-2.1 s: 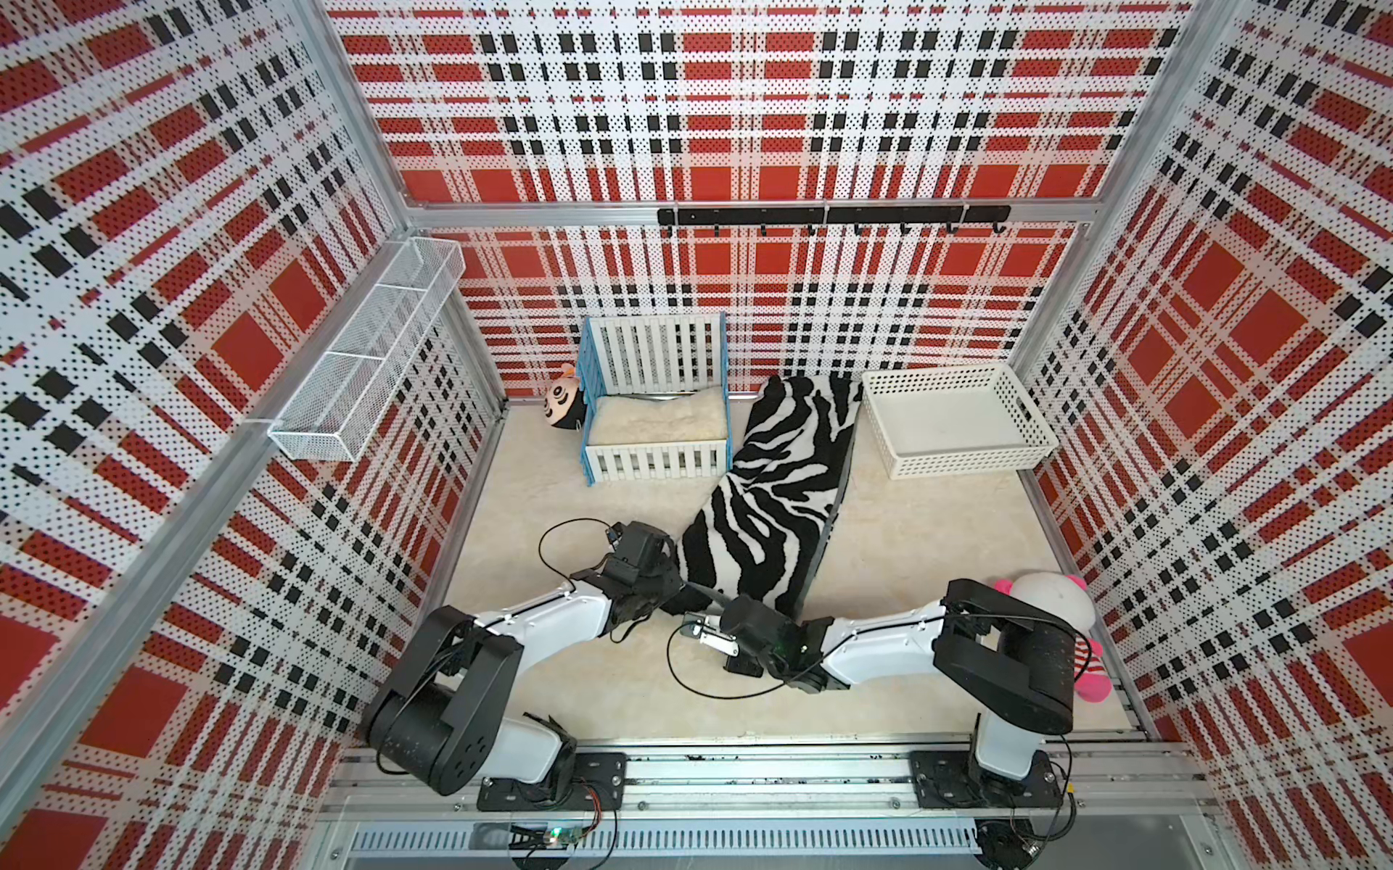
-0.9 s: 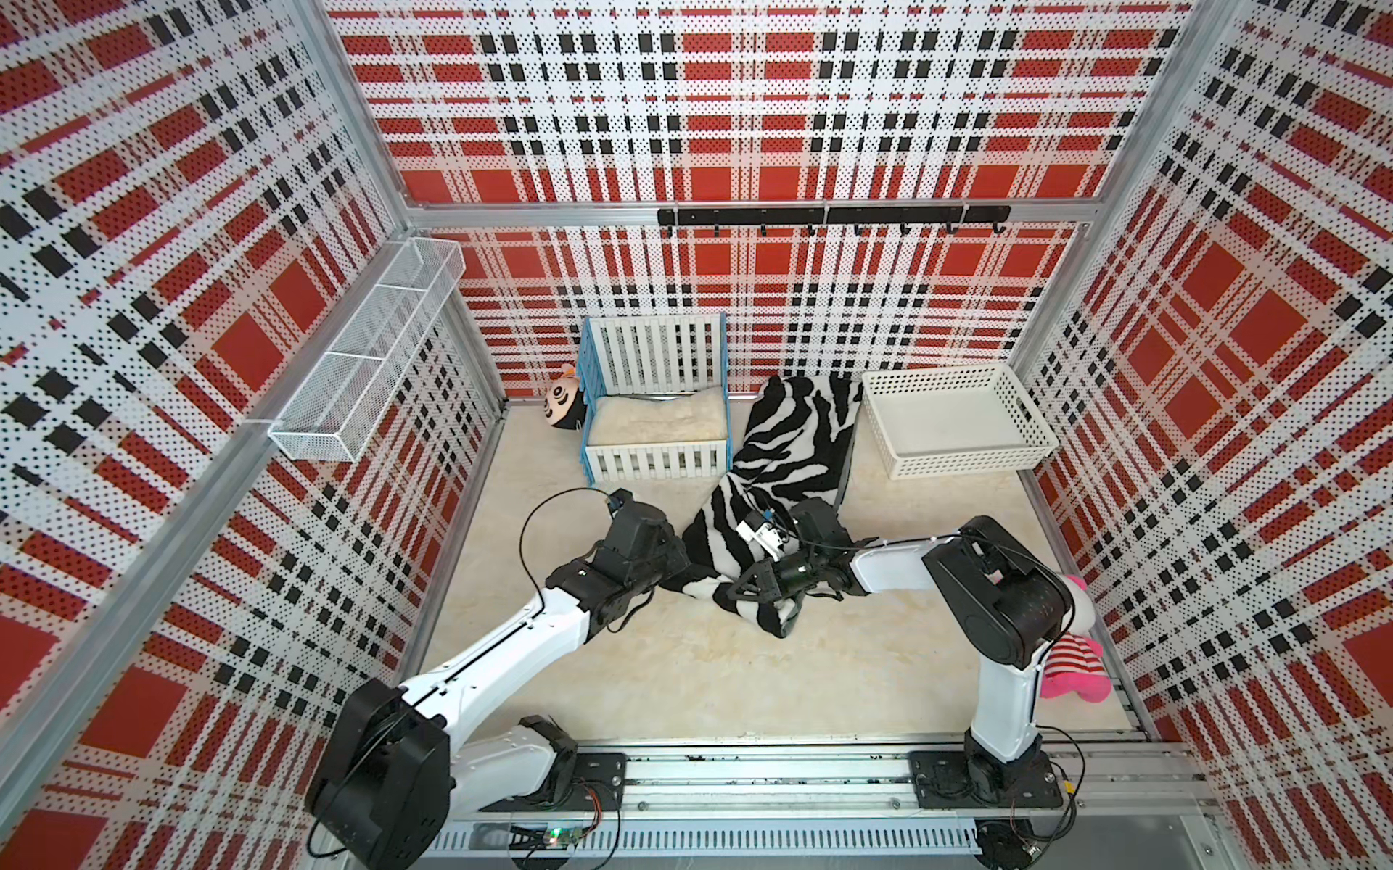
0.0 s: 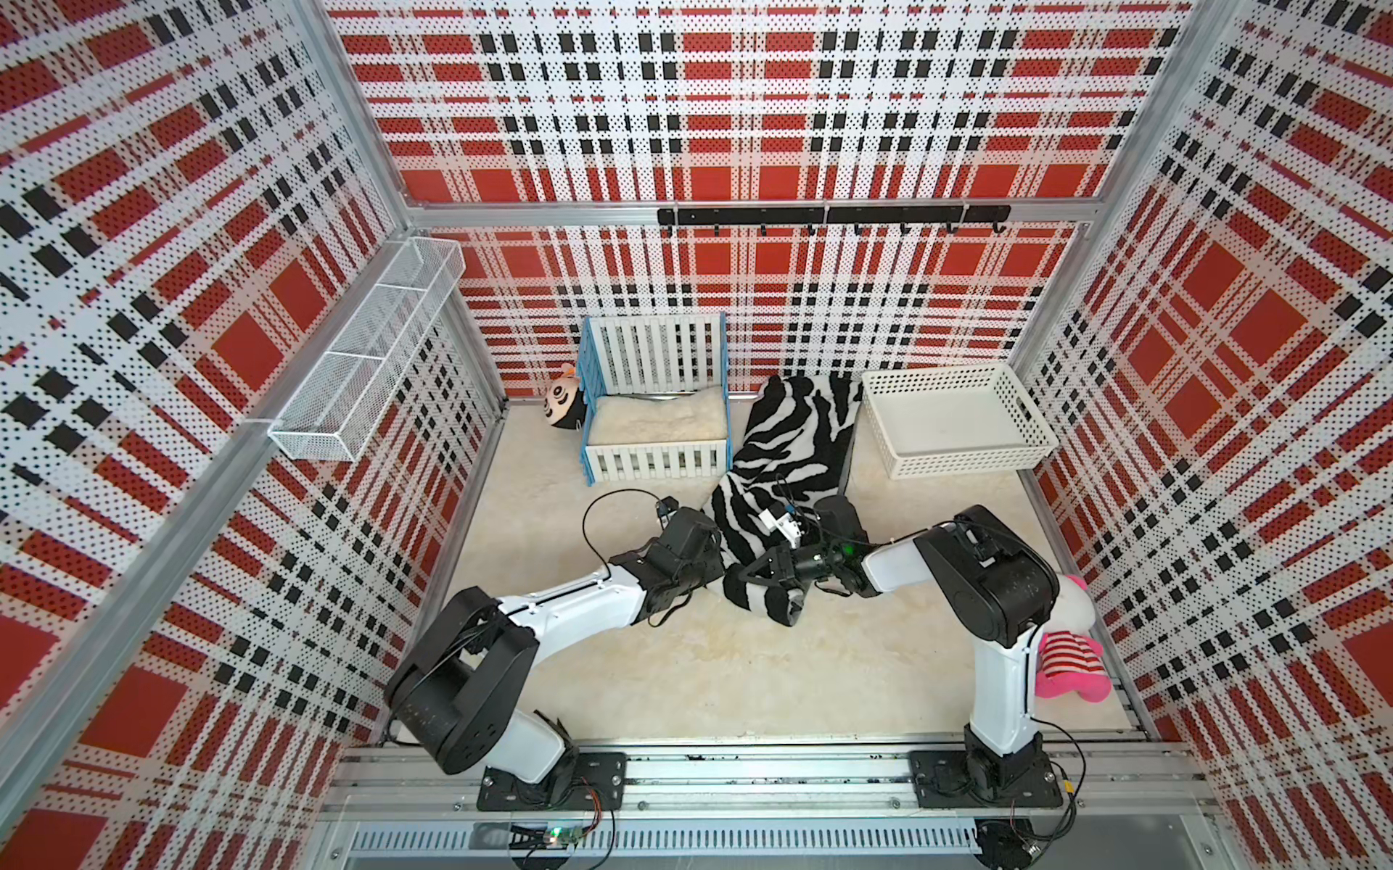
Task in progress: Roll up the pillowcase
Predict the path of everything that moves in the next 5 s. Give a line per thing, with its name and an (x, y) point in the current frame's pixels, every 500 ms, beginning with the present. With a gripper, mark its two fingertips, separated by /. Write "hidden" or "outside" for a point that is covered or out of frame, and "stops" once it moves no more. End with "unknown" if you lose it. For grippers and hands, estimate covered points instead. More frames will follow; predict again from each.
robot's left gripper: (706, 560)/(714, 557) (710, 556)/(717, 553) (712, 554)/(719, 550) (713, 546)/(720, 543) (714, 533)/(721, 529) (720, 531)/(727, 527) (721, 531)/(728, 528) (721, 531)/(729, 528) (710, 523)/(719, 518) (631, 478)/(643, 469) (666, 519)/(679, 513)
robot's right gripper: (741, 577)/(742, 578) (743, 555)/(760, 553) (753, 601)/(777, 571) (775, 587)/(777, 584) (768, 576)/(779, 571) (770, 563)/(798, 534) (746, 600)/(763, 559) (742, 589)/(759, 547) (752, 578)/(755, 572) (731, 604)/(734, 599) (734, 590)/(737, 588)

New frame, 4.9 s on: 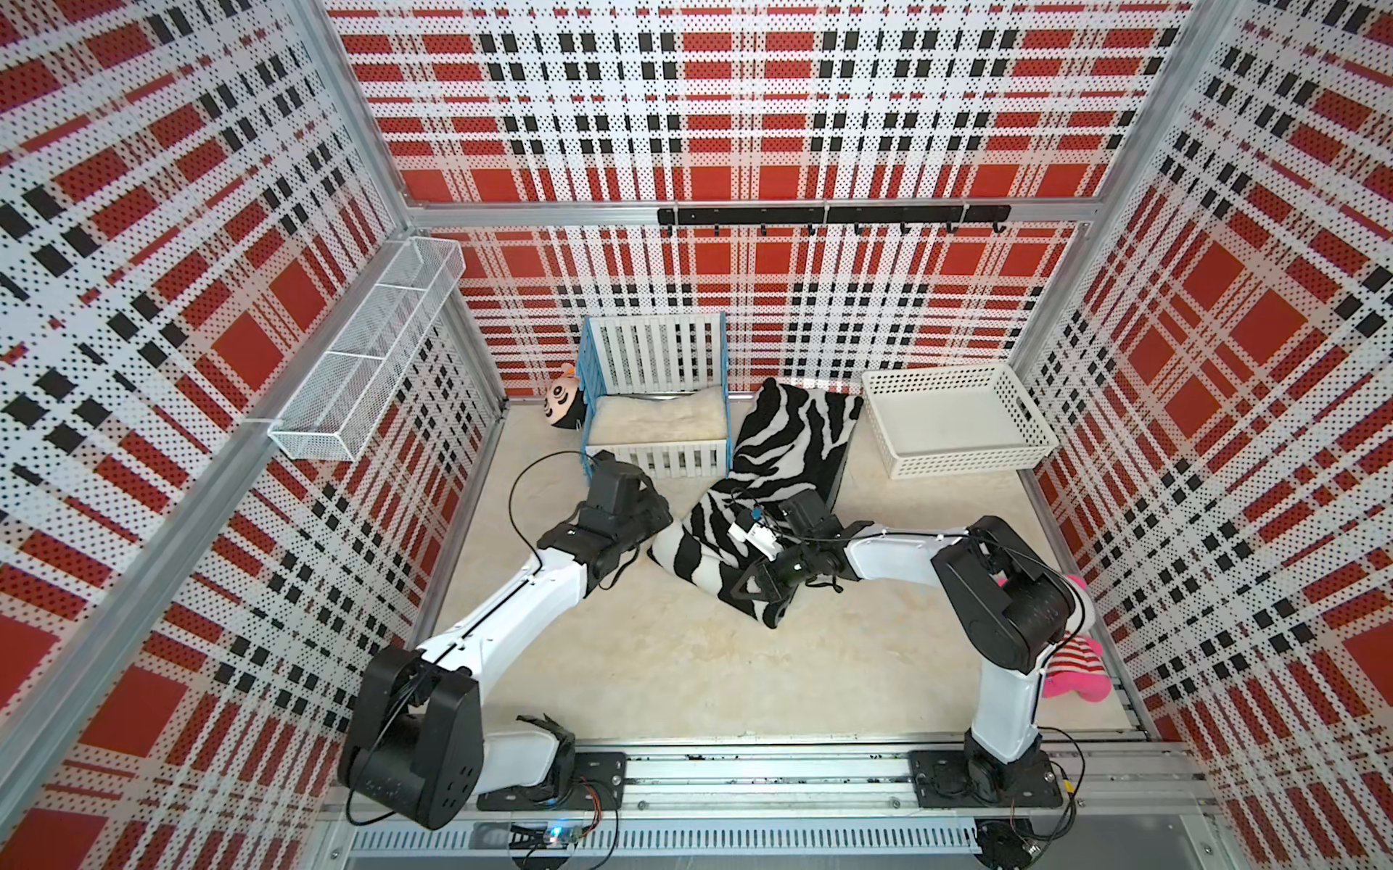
zebra-striped pillowcase: (768, 505) (779, 492) (784, 489) (784, 488) (784, 486) (784, 485) (778, 488) (773, 491) (778, 487) (785, 482) (786, 477)
robot's left gripper: (654, 511)/(667, 503) (701, 552)/(712, 549) (708, 548)/(717, 545) (711, 544)/(721, 540) (713, 540)/(722, 537) (713, 539)/(722, 536) (700, 534)/(710, 529) (662, 502)/(672, 496) (695, 518)/(707, 514) (721, 517)/(731, 513) (727, 518)/(737, 514)
robot's right gripper: (734, 594)/(737, 592) (737, 576)/(739, 577) (737, 572)/(746, 572) (745, 554)/(779, 525) (752, 559)/(783, 530) (744, 595)/(766, 553) (744, 582)/(746, 578) (748, 580)/(751, 576) (761, 561)/(764, 561) (764, 557)/(769, 558) (772, 521)/(800, 504)

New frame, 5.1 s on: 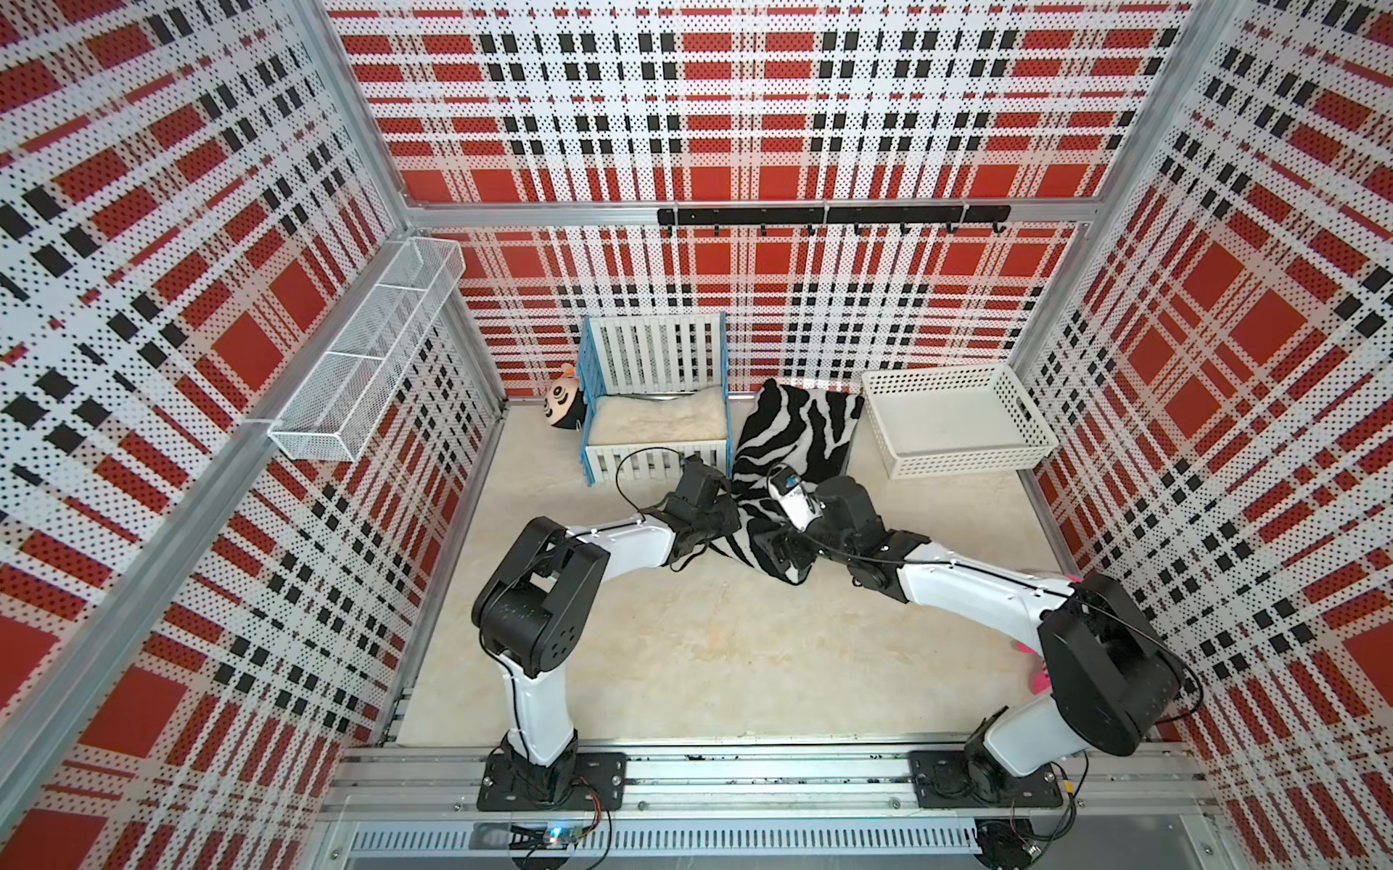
zebra-striped pillowcase: (786, 476) (786, 476) (777, 483) (773, 490) (775, 496) (781, 492) (784, 492) (784, 492) (780, 495) (757, 514) (756, 522)
robot's left gripper: (728, 517)/(738, 514) (729, 517)/(739, 513) (719, 514)/(729, 510) (668, 475)/(678, 469) (697, 510)/(708, 505) (724, 525)/(734, 522) (729, 521)/(739, 517) (732, 519)/(741, 515) (717, 510)/(727, 505) (621, 491)/(632, 482) (676, 533)/(689, 529)
robot's right gripper: (758, 538)/(792, 508) (744, 567)/(767, 525) (750, 554)/(753, 550) (733, 582)/(736, 578) (753, 560)/(755, 560) (751, 550)/(764, 550) (756, 541)/(792, 506) (752, 582)/(779, 538) (756, 568)/(761, 559) (717, 603)/(722, 595) (734, 589)/(738, 586)

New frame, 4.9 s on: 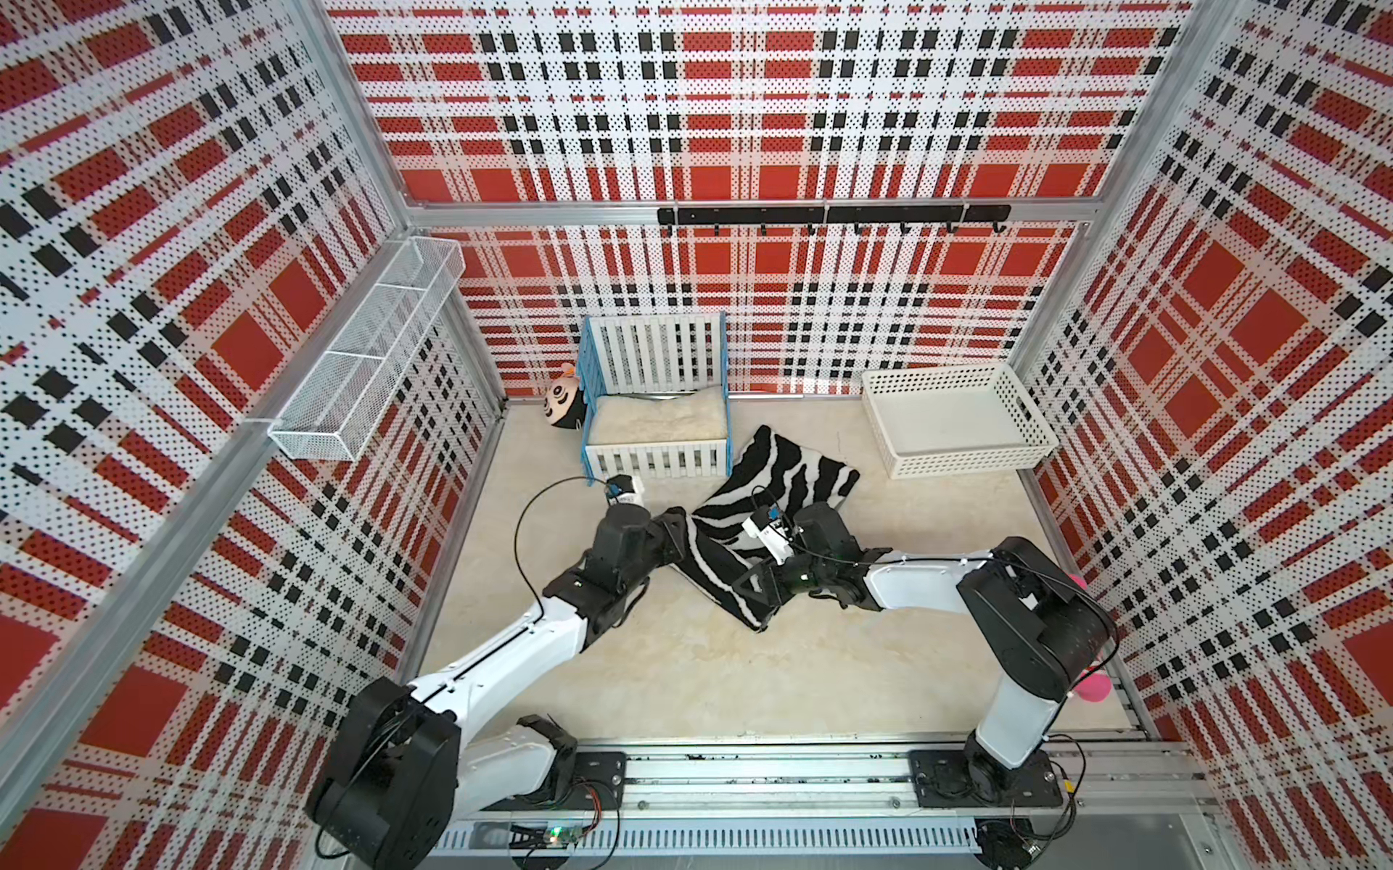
zebra-striped pillowcase: (755, 522) (760, 520) (761, 520) (760, 520) (773, 508) (779, 503) (779, 505) (779, 503) (782, 498) stops
robot's left gripper: (667, 524)/(680, 519) (699, 539)/(714, 539) (710, 548)/(722, 549) (722, 541)/(734, 542) (746, 520)/(758, 520) (747, 511)/(761, 511) (738, 528)/(753, 531) (741, 525)/(756, 528) (755, 507)/(770, 510) (774, 487)/(789, 490) (779, 479)/(793, 482)
robot's right gripper: (733, 590)/(738, 586) (735, 586)/(740, 585) (729, 586)/(747, 581) (767, 532)/(793, 525) (767, 543)/(785, 534) (775, 548)/(788, 541) (773, 545)/(787, 539) (805, 479)/(814, 478) (802, 495)/(807, 494) (796, 496)/(802, 495) (799, 494)/(815, 491)

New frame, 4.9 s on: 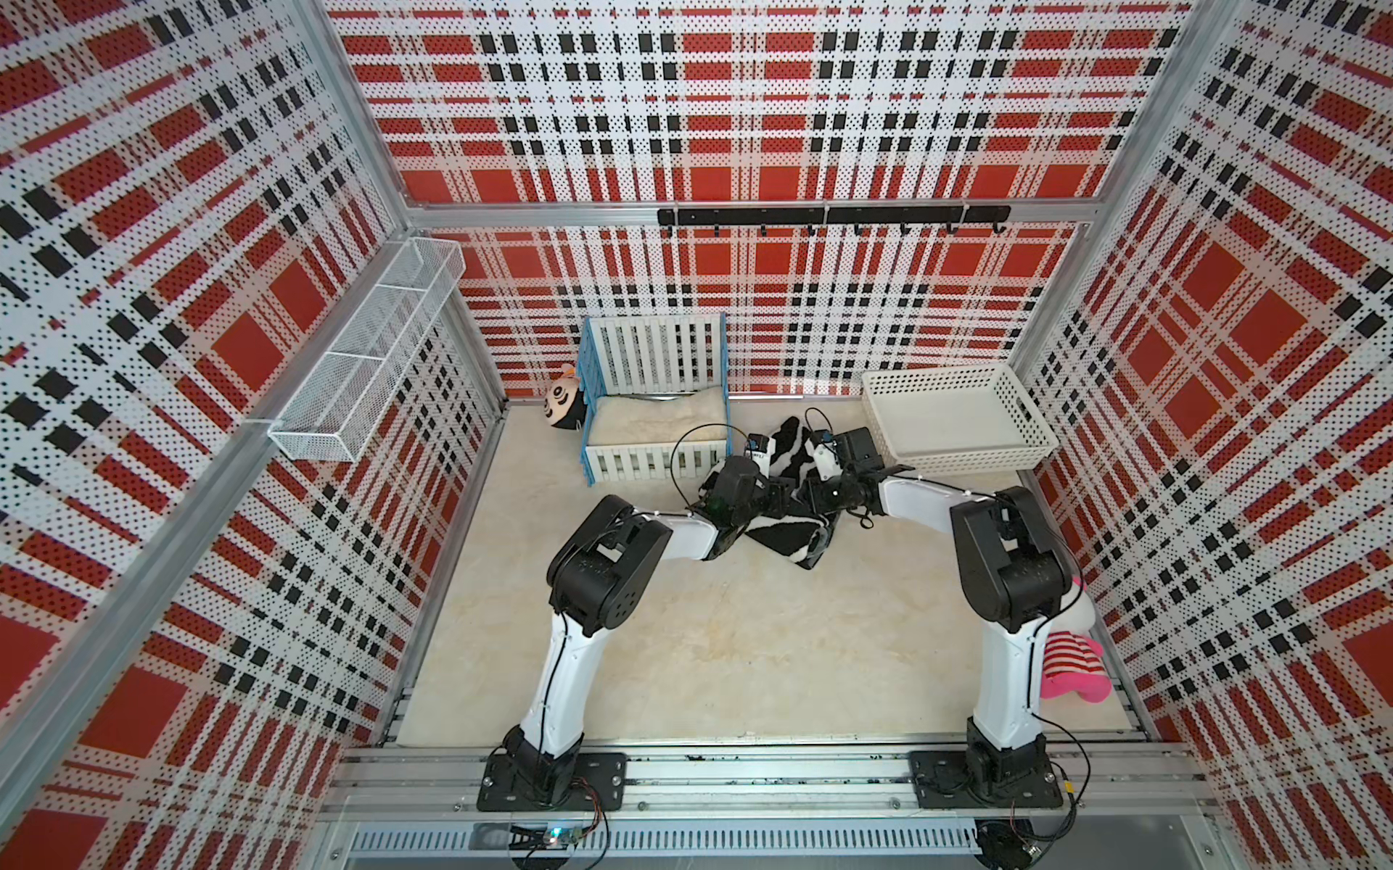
zebra-striped pillowcase: (786, 489) (786, 489) (786, 487) (782, 488) (785, 484) (789, 478) (792, 478) (792, 478) (792, 478) (788, 484) (765, 512)
robot's left gripper: (779, 480)/(793, 483) (779, 478)/(794, 480) (767, 477)/(783, 479) (762, 504)/(778, 508) (762, 502)/(778, 505) (776, 487)/(792, 491) (784, 471)/(800, 474) (781, 477)/(796, 480) (781, 477)/(796, 479) (740, 455)/(756, 455) (672, 467)/(689, 465)
robot's right gripper: (796, 497)/(811, 494) (797, 526)/(813, 519) (801, 530)/(817, 524) (796, 523)/(813, 519) (817, 456)/(831, 454) (820, 487)/(833, 485) (817, 487)/(833, 485) (793, 496)/(833, 474) (789, 531)/(820, 508) (791, 536)/(800, 529) (744, 603)/(751, 597)

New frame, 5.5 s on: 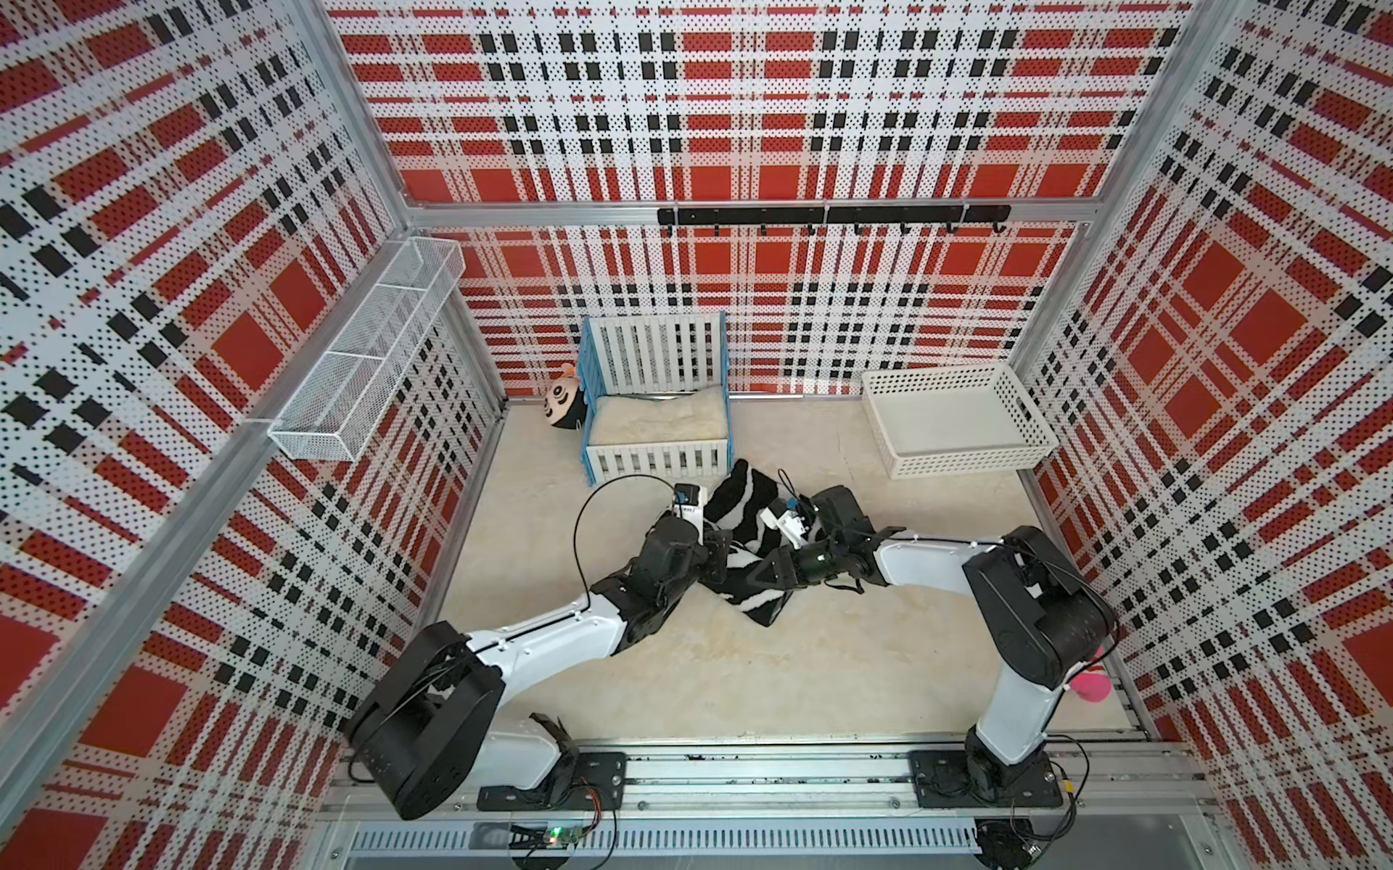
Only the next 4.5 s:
zebra-striped pillowcase: (742, 539) (741, 535) (743, 530) (746, 526) (751, 518) (757, 512) (759, 511) (760, 513) (746, 529) (749, 533)
robot's left gripper: (711, 531)/(729, 533) (719, 540)/(737, 543) (720, 537)/(738, 540) (724, 534)/(741, 536) (733, 524)/(751, 527) (748, 511)/(765, 513) (743, 518)/(760, 520) (742, 520)/(759, 522) (701, 493)/(720, 492) (686, 497)/(705, 495)
robot's right gripper: (749, 582)/(754, 581) (753, 568)/(757, 570) (750, 559)/(763, 565) (798, 513)/(800, 512) (803, 525)/(804, 525) (795, 527)/(805, 524) (769, 525)/(802, 498) (763, 565)/(788, 535) (756, 574)/(762, 566) (767, 573)/(772, 572)

